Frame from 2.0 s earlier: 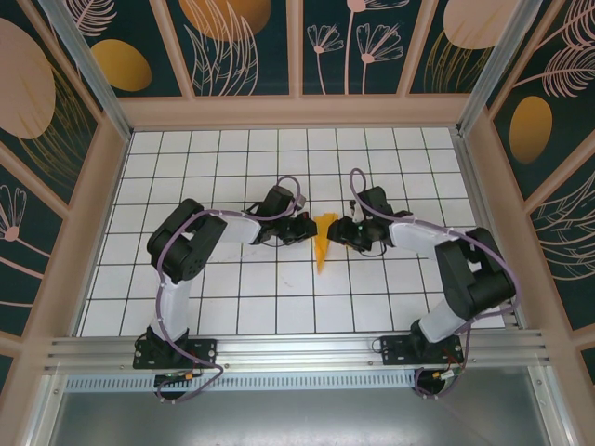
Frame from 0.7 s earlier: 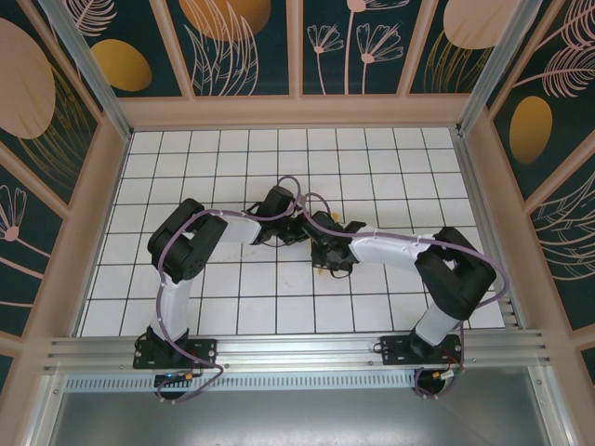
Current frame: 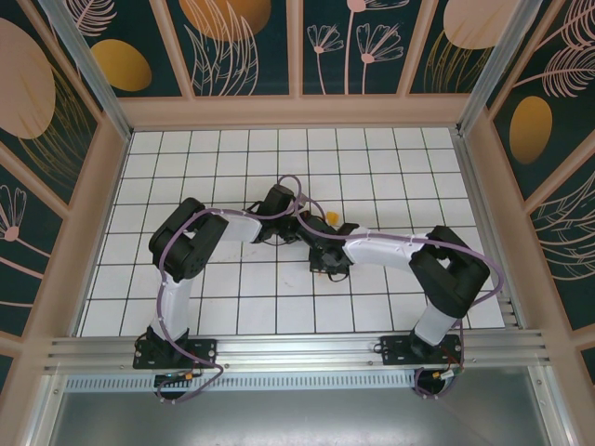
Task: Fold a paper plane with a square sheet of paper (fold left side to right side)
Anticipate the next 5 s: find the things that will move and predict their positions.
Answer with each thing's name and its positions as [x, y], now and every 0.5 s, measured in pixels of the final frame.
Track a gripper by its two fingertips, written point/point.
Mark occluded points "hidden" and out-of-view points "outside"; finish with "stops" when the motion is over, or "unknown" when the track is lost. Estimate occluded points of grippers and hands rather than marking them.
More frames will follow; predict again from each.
robot's right gripper: [322, 265]/[326, 266] [323, 268]/[326, 268] [324, 269]/[327, 269] [320, 256]/[333, 258] [341, 243]/[349, 246] [331, 244]/[336, 246] [328, 244]/[331, 246] [319, 247]/[321, 249] stops

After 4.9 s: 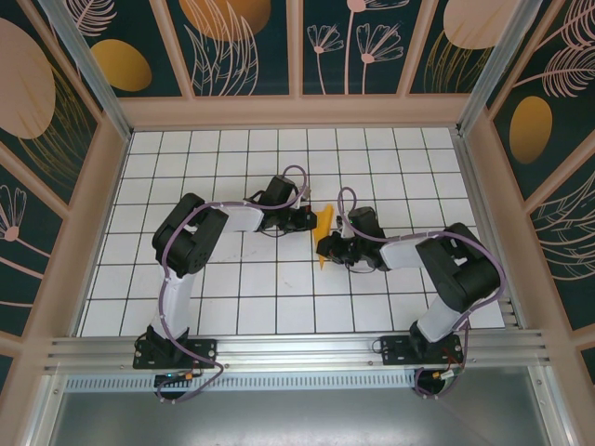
robot's left gripper: [315, 224]/[316, 224] [315, 224]/[315, 224] [314, 224]/[314, 223] [297, 198]/[299, 197] [317, 218]/[318, 218] stops
robot's right gripper: [316, 250]/[319, 252] [315, 252]/[318, 253] [316, 252]/[319, 253] [316, 251]/[318, 252] [315, 251]/[318, 252] [315, 251]/[318, 252] [315, 251]/[318, 252] [316, 251]/[318, 252] [314, 253]/[317, 254] [313, 259]/[315, 260] [310, 268]/[312, 268]

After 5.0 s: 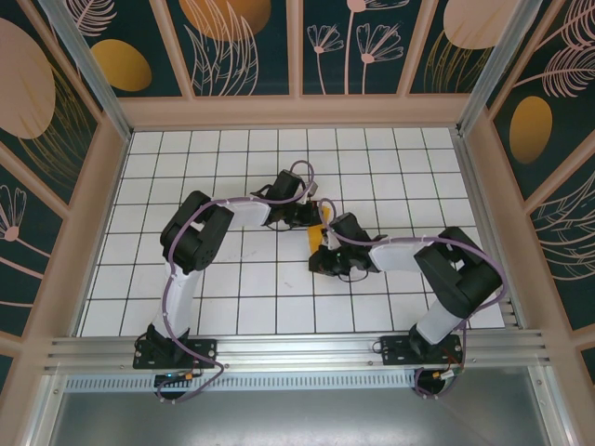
robot's left gripper: [320, 220]/[321, 220] [319, 219]/[320, 219] [319, 219]/[320, 219] [319, 219]/[320, 219] [319, 219]/[320, 219] [319, 219]/[320, 219] [317, 218]/[320, 218] [309, 213]/[315, 213] [318, 238]/[325, 238] [314, 247]/[318, 247] [314, 247]/[317, 247]
robot's right gripper: [310, 268]/[312, 269] [319, 254]/[322, 255] [309, 256]/[312, 257] [311, 265]/[314, 266] [339, 214]/[342, 215] [325, 203]/[327, 204] [322, 207]/[324, 209] [322, 207]/[324, 209] [322, 207]/[324, 209] [322, 201]/[325, 203] [316, 219]/[317, 220]

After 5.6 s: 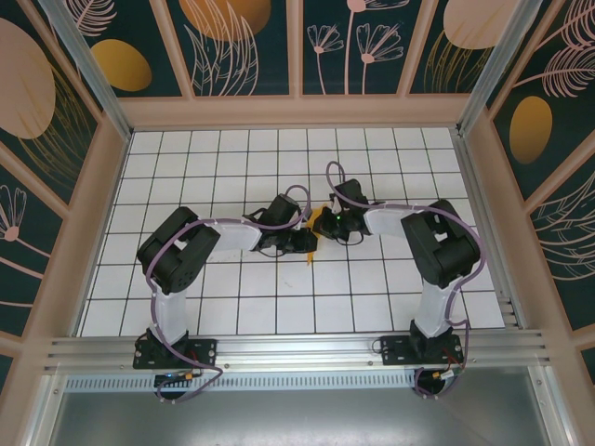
orange folded paper: [314, 230] [315, 229] [317, 225] stops
robot's right gripper: [315, 230]/[316, 230] [316, 229]/[318, 230] [319, 223]/[320, 223] [319, 220]/[321, 220] [321, 216]/[322, 216] [322, 210]/[324, 211] [326, 201]/[328, 202] [338, 188]/[340, 188] [333, 193]/[335, 193] [320, 209]/[322, 210] [320, 208]/[322, 209]

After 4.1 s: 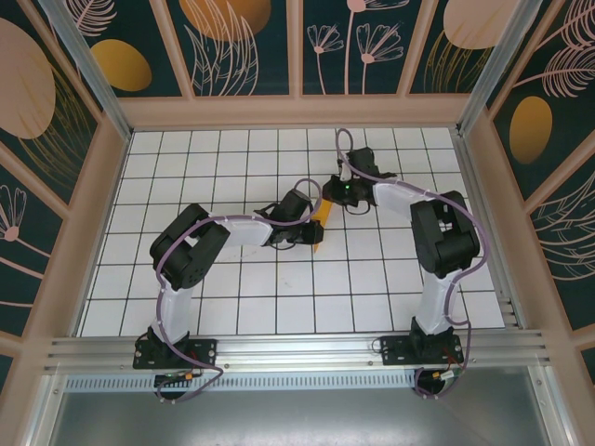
orange folded paper: [320, 218] [319, 221] [319, 223] [319, 227] [319, 228] [306, 217] [319, 239] [319, 246] stops
robot's left gripper: [319, 237]/[321, 237] [317, 240]/[320, 240] [314, 254]/[316, 254] [303, 246]/[308, 247] [273, 226]/[282, 226] [263, 216]/[274, 216] [255, 209]/[269, 208] [236, 198]/[263, 194] [229, 201]/[260, 197] [224, 202]/[257, 197] [221, 203]/[255, 198]
robot's right gripper: [324, 195]/[326, 196] [320, 208]/[322, 209] [319, 208]/[322, 209] [323, 186]/[333, 188] [321, 223]/[337, 226] [317, 216]/[318, 216] [327, 241]/[331, 243] [324, 228]/[336, 228] [303, 254]/[317, 250] [308, 256]/[321, 251] [313, 254]/[324, 249]

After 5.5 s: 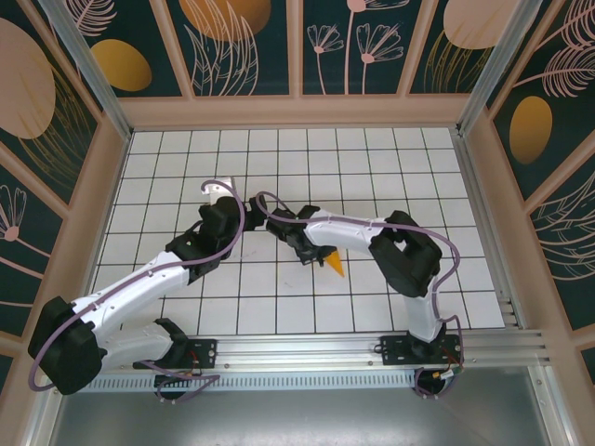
orange folded paper: [324, 246] [337, 239] [337, 242] [337, 242] [337, 242] [325, 228] [311, 214] stops
robot's left gripper: [222, 203]/[256, 198] [225, 204]/[259, 199] [228, 205]/[262, 202] [229, 206]/[263, 202] [229, 206]/[263, 202] [228, 204]/[262, 200] [222, 203]/[257, 201] [222, 203]/[257, 201] [221, 203]/[256, 202] [219, 204]/[254, 203] [207, 199]/[241, 194]
robot's right gripper: [323, 250]/[324, 249] [340, 240]/[340, 240] [335, 244]/[343, 244] [333, 244]/[345, 244] [335, 247]/[343, 248] [333, 249]/[336, 249] [309, 219]/[311, 219] [303, 221]/[307, 222] [301, 222]/[308, 222] [300, 221]/[310, 221] [302, 189]/[326, 189]

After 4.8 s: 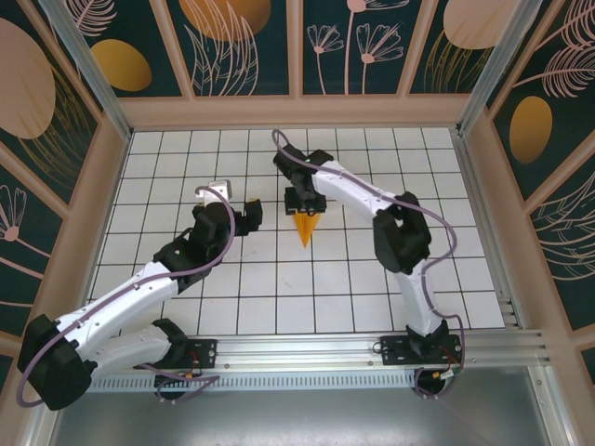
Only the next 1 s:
robot's left gripper: [216, 203]/[252, 201] [173, 191]/[207, 179] [146, 207]/[180, 194]
robot's right gripper: [296, 212]/[314, 210] [355, 179]/[385, 183] [417, 209]/[447, 222]

